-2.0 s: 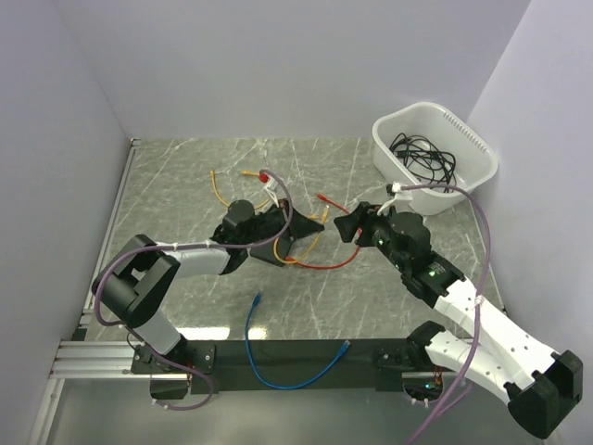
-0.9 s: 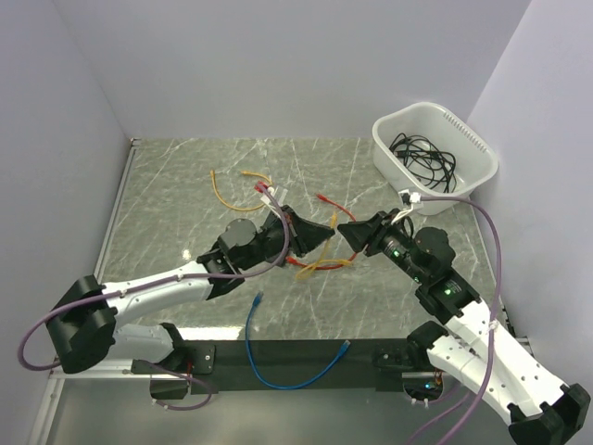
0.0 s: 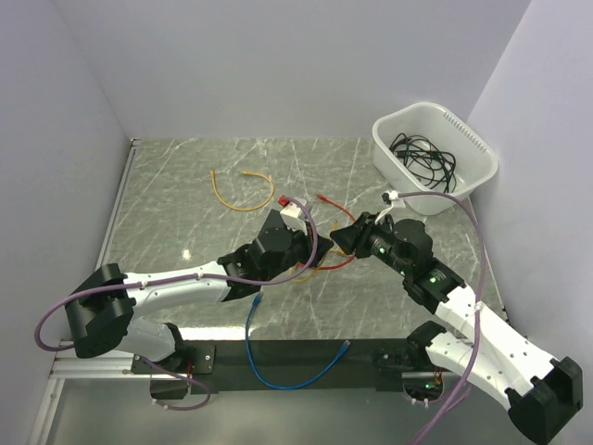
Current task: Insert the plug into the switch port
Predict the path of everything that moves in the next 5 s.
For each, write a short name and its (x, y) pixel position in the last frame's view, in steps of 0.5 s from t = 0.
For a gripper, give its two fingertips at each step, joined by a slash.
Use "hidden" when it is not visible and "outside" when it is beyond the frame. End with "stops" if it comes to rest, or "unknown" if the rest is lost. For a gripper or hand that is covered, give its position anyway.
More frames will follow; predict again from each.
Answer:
yellow ethernet cable: (317, 259) (315, 260) (307, 263) (293, 276) (299, 280) (290, 285) (289, 287) (289, 281) stops
robot's left gripper: (332, 242)/(332, 242) (331, 243)/(331, 243) (323, 236)/(337, 244) (321, 255)/(321, 269) (322, 252)/(323, 262) (317, 249)/(319, 259) (328, 265)/(329, 270) (326, 258)/(326, 258) (322, 241)/(322, 241) stops
robot's right gripper: (330, 233)/(338, 233) (329, 232)/(329, 232) (331, 227)/(331, 227) (321, 235)/(321, 235) (317, 235)/(317, 235) (316, 237)/(316, 236) (315, 237)/(315, 237) (315, 246)/(321, 229) (340, 213)/(351, 207) (319, 229)/(330, 225) (314, 227)/(326, 222)

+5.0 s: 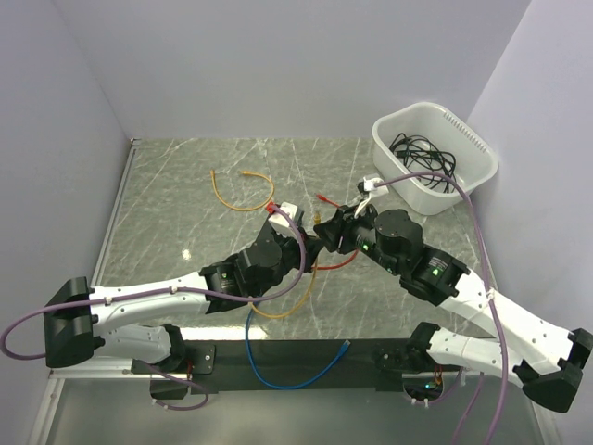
yellow ethernet cable: (287, 281) (287, 282) (305, 268) (324, 252) (320, 253) (313, 264) (306, 274) (298, 290) (289, 307) (281, 324) (278, 322)
red ethernet cable: (331, 237) (331, 237) (331, 237) (331, 237) (331, 237) (331, 237) (331, 237) (327, 245) (323, 255) (319, 265) (319, 265)
black network switch: (276, 238) (276, 238) (276, 238) (276, 238) (276, 238) (276, 238) (276, 238) (273, 241) (269, 245) (265, 249) (265, 249)
robot's left gripper: (323, 239)/(324, 239) (323, 239)/(323, 239) (317, 237)/(331, 242) (297, 229)/(321, 236) (281, 225)/(302, 228) (248, 219)/(268, 219) (252, 220)/(269, 219) (251, 220)/(267, 219) (250, 220)/(266, 219) (253, 227)/(267, 226) (255, 232)/(262, 230)
robot's right gripper: (314, 227)/(326, 222) (313, 223)/(318, 222) (317, 221)/(320, 220) (377, 190)/(381, 190) (317, 212)/(320, 210) (302, 245)/(304, 243) (312, 248)/(315, 246) (292, 277)/(294, 275) (288, 272)/(290, 270) (293, 281)/(295, 279) (283, 278)/(285, 276)

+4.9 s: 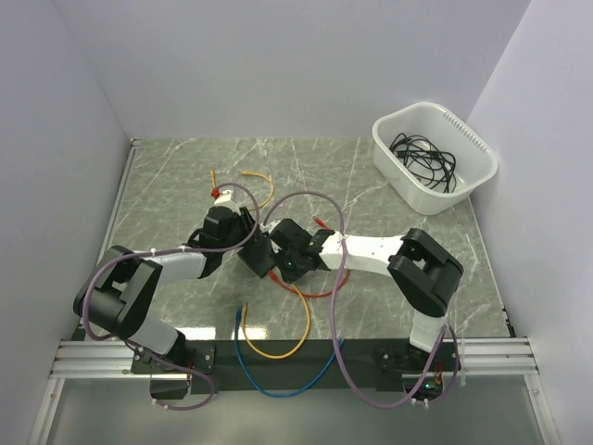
yellow ethernet cable: (278, 323) (277, 321) (276, 319) (276, 318) (276, 318) (276, 317) (275, 315) (274, 313) (274, 313) (281, 303) (291, 288)
red ethernet cable: (319, 265) (319, 265) (319, 265) (319, 264) (319, 264) (319, 264) (318, 262) (318, 261) (318, 261) (321, 247) (319, 229)
black network switch: (265, 249) (265, 249) (265, 249) (265, 249) (265, 248) (264, 248) (264, 246) (263, 246) (263, 246) (262, 240) (260, 234)
robot's right gripper: (285, 279)/(287, 278) (283, 277)/(285, 275) (284, 276)/(286, 274) (284, 275)/(286, 273) (283, 274)/(285, 272) (282, 274)/(284, 272) (281, 270)/(283, 268) (280, 268)/(282, 267) (279, 267)/(282, 266) (279, 265)/(281, 264) (280, 242)/(282, 241)

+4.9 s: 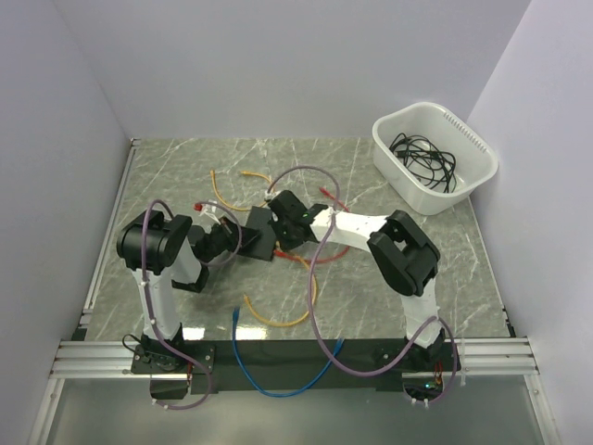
yellow ethernet cable: (287, 293) (314, 256) (320, 248) (321, 248) (321, 248) (321, 248) (316, 257) (299, 281) (280, 300) (272, 304) (272, 304)
red ethernet cable: (323, 233) (291, 205) (284, 199) (284, 199) (284, 199) (284, 199) (285, 205) (291, 222) (298, 242) (301, 248) (301, 248)
black network switch: (260, 235) (257, 232) (257, 231) (257, 231) (257, 231) (257, 231) (252, 232) (248, 236) (249, 240) stops
robot's left gripper: (260, 233)/(260, 233) (274, 243)/(274, 243) (269, 240)/(270, 240) (254, 235)/(264, 230) (244, 226)/(254, 220) (240, 224)/(250, 217) (225, 235)/(237, 225) (234, 225)/(244, 217) (246, 222)/(256, 216) (236, 220)/(246, 212) (204, 195)/(214, 185)
robot's right gripper: (281, 248)/(283, 247) (249, 224)/(249, 224) (274, 214)/(278, 213) (281, 222)/(295, 220) (275, 235)/(289, 233) (266, 231)/(280, 230) (262, 234)/(275, 233) (252, 251)/(265, 248) (244, 265)/(257, 263) (257, 251)/(272, 248) (284, 203)/(292, 204)

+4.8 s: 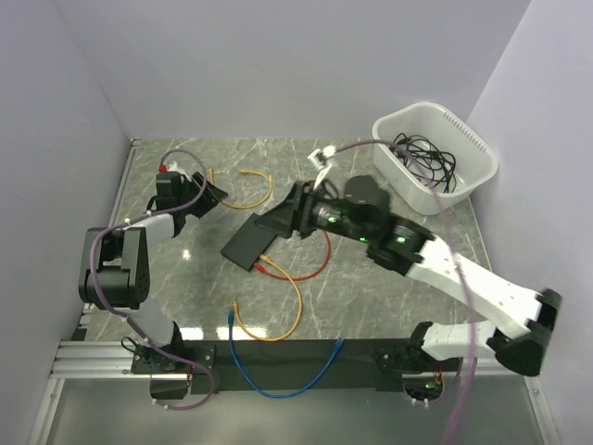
yellow ethernet cable: (242, 188) (242, 188) (242, 188) (242, 188) (242, 188) (242, 188) (242, 190) (255, 184) (276, 183) (287, 222) (289, 227)
robot's left gripper: (216, 203)/(226, 194) (201, 199)/(211, 189) (209, 177)/(219, 167) (231, 174)/(242, 165) (233, 177)/(244, 168) (237, 173)/(243, 168) (242, 170)/(245, 168) (250, 145)/(252, 144) (265, 158)/(267, 158) (280, 191)/(282, 191) (278, 193)/(280, 194)
robot's right gripper: (254, 221)/(266, 219) (315, 191)/(325, 200) (343, 225)/(357, 230) (363, 231)/(379, 230) (367, 230)/(384, 229) (370, 232)/(386, 231) (367, 233)/(384, 232) (321, 234)/(345, 226) (302, 218)/(321, 204) (284, 218)/(299, 204) (279, 215)/(292, 204)

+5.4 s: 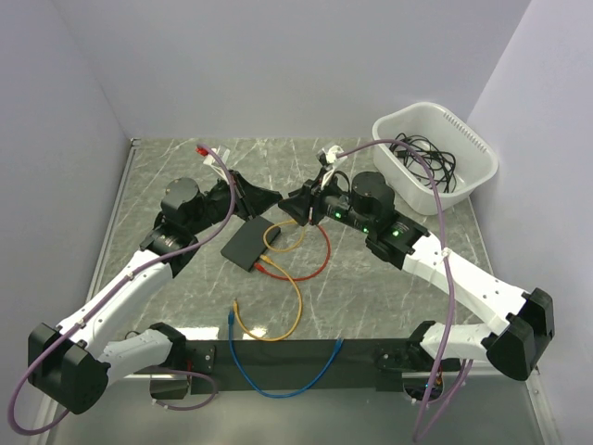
yellow ethernet cable: (287, 230) (287, 230) (283, 239) (287, 249) (308, 256) (339, 251) (334, 281) (316, 280) (298, 279) (296, 279) (293, 277)
robot's left gripper: (279, 194)/(281, 195) (279, 194)/(280, 195) (271, 192)/(286, 195) (265, 191)/(281, 193) (260, 192)/(276, 195) (259, 195)/(276, 196) (256, 194)/(275, 194) (248, 193)/(270, 190) (230, 206)/(246, 198) (235, 214)/(248, 206) (239, 221)/(249, 215)
robot's right gripper: (278, 203)/(288, 195) (278, 207)/(284, 202) (280, 205)/(280, 205) (283, 219)/(284, 219) (306, 235)/(307, 233) (373, 184)/(375, 183) (309, 287)/(311, 285) (294, 260)/(296, 259) (293, 257)/(295, 256) (285, 257)/(286, 255) (279, 254)/(280, 252)

